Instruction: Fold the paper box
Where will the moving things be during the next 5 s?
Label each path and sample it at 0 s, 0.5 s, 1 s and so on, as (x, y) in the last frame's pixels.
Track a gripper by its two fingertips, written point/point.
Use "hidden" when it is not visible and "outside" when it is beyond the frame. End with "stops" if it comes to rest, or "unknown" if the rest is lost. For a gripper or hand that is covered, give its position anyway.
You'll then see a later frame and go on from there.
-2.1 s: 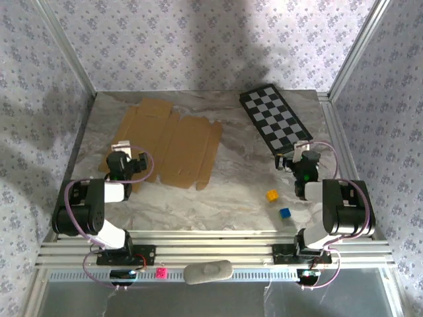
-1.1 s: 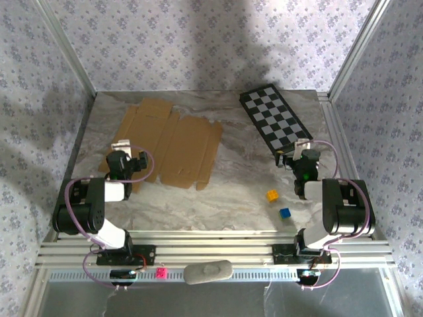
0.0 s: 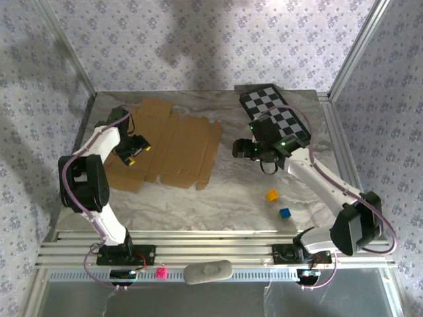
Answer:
brown cardboard box: (163, 146) (174, 146) (178, 146) (180, 146) (179, 144) (179, 140) (185, 134) (191, 130) (189, 129) (184, 128) (174, 128)
robot's left gripper: (135, 161)/(147, 150) (167, 169)/(176, 161) (180, 156)/(188, 146) (134, 188)/(142, 176) (134, 194)/(143, 182) (123, 177)/(136, 163) (132, 182)/(140, 163) (140, 169)/(145, 148) (155, 153)/(156, 141) (135, 110)/(135, 110) (132, 93)/(132, 92)
robot's right gripper: (237, 150)/(256, 153) (234, 151)/(253, 154) (231, 157)/(249, 162) (176, 181)/(188, 184) (166, 180)/(173, 184) (174, 169)/(174, 169) (190, 149)/(190, 149) (199, 140)/(199, 141) (202, 135)/(202, 136) (222, 120)/(232, 130) (240, 105)/(251, 110)

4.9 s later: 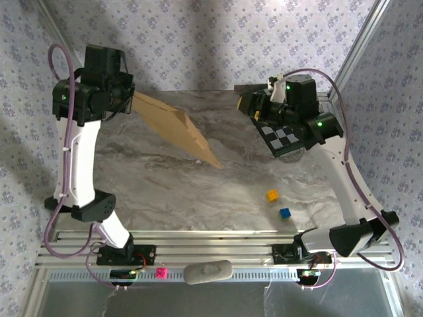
brown cardboard box: (175, 127) (172, 132) (223, 125) (223, 125) (221, 125) (211, 122) (178, 102) (191, 123) (209, 148) (205, 151) (205, 152)
robot's left gripper: (128, 90)/(128, 90) (172, 101)/(172, 101) (189, 97)/(190, 97) (187, 94)/(187, 94) (186, 92)/(186, 91) (165, 90)/(180, 71) (71, 91)/(82, 64) (95, 102)/(106, 81) (143, 116)/(153, 97) (170, 106)/(176, 85) (179, 109)/(183, 97)
robot's right gripper: (239, 105)/(250, 111) (247, 106)/(261, 107) (218, 111)/(232, 101) (196, 122)/(210, 107) (190, 111)/(197, 102) (193, 103)/(193, 103) (193, 86)/(194, 86) (232, 94)/(233, 94) (228, 109)/(229, 109) (219, 116)/(219, 115) (219, 117)/(219, 117)

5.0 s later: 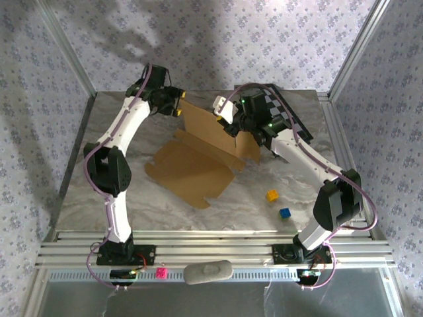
brown cardboard box: (205, 152) (205, 151) (211, 147) (213, 146) (218, 143) (223, 143) (218, 147) (216, 145) (214, 142) stops
robot's left gripper: (179, 110)/(183, 98) (182, 107)/(182, 107) (184, 104)/(184, 104) (185, 107)/(185, 107) (185, 108)/(185, 106) (132, 101)/(135, 82) (154, 120)/(160, 107) (164, 126)/(170, 113) (165, 122)/(171, 109) (177, 120)/(180, 109) (172, 117)/(176, 104)
robot's right gripper: (219, 117)/(219, 117) (218, 119)/(227, 108) (236, 103)/(241, 117) (224, 103)/(225, 116) (222, 107)/(222, 107) (225, 104)/(225, 105) (219, 107)/(219, 107) (217, 102)/(217, 103) stops

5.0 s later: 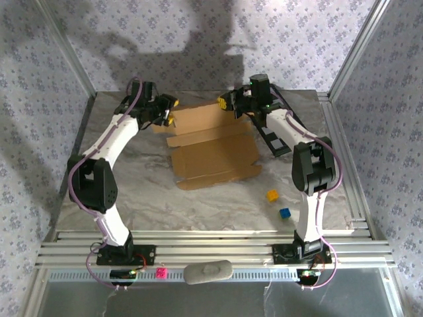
brown cardboard box: (211, 141) (211, 136) (212, 135) (212, 134) (213, 133) (215, 134) (219, 137) (222, 140) (225, 143) stops
robot's left gripper: (172, 116)/(176, 104) (141, 138)/(147, 129) (158, 141)/(163, 133) (163, 140)/(166, 136) (170, 137)/(173, 132) (174, 134)/(177, 128) (180, 132)/(185, 127) (184, 139)/(190, 134) (189, 139)/(195, 135) (181, 138)/(191, 133) (146, 116)/(155, 112)
robot's right gripper: (218, 101)/(218, 101) (224, 95)/(224, 96) (227, 94)/(227, 94) (227, 93)/(227, 93) (227, 90)/(227, 91) (227, 91)/(227, 91) (227, 92)/(227, 93) (228, 98)/(228, 98) (231, 101)/(231, 101) stops

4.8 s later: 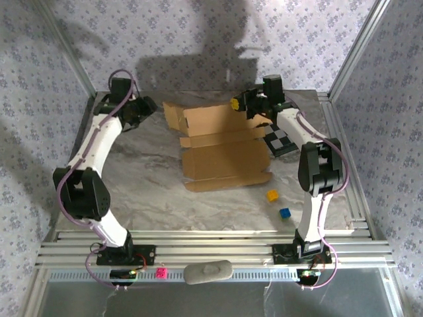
brown cardboard box: (223, 143) (225, 145) (227, 146) (228, 145) (228, 145) (227, 143) (210, 146) (205, 142) (200, 138) (197, 136) (197, 136)
robot's left gripper: (145, 116)/(154, 108) (147, 121)/(157, 119) (155, 118)/(167, 121) (167, 118)/(175, 120) (169, 121)/(173, 121) (174, 127)/(174, 127) (161, 126)/(161, 126) (149, 121)/(152, 119) (153, 133)/(157, 129) (159, 133)/(163, 128) (142, 125)/(151, 117)
robot's right gripper: (232, 102)/(232, 102) (231, 100)/(231, 100) (230, 100)/(230, 100) (230, 98)/(230, 98) (230, 98)/(230, 98) (227, 96)/(227, 96) (215, 102)/(216, 102) (201, 95)/(201, 95) (204, 101)/(204, 101) (203, 107)/(203, 108) (204, 106)/(204, 106)

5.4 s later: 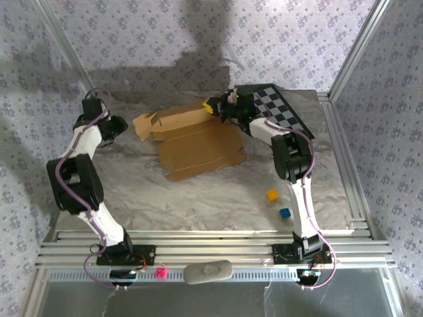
brown cardboard box: (196, 137) (199, 136) (201, 137) (201, 138) (200, 138) (205, 142) (211, 146) (213, 146) (211, 144) (206, 136) (207, 138)
robot's left gripper: (119, 130)/(125, 126) (140, 128)/(146, 126) (151, 133)/(157, 132) (146, 132)/(155, 132) (116, 132)/(124, 129) (151, 128)/(156, 126) (158, 143)/(163, 139) (163, 140)/(170, 137) (162, 137)/(170, 134) (160, 138)/(168, 135) (164, 140)/(173, 138)

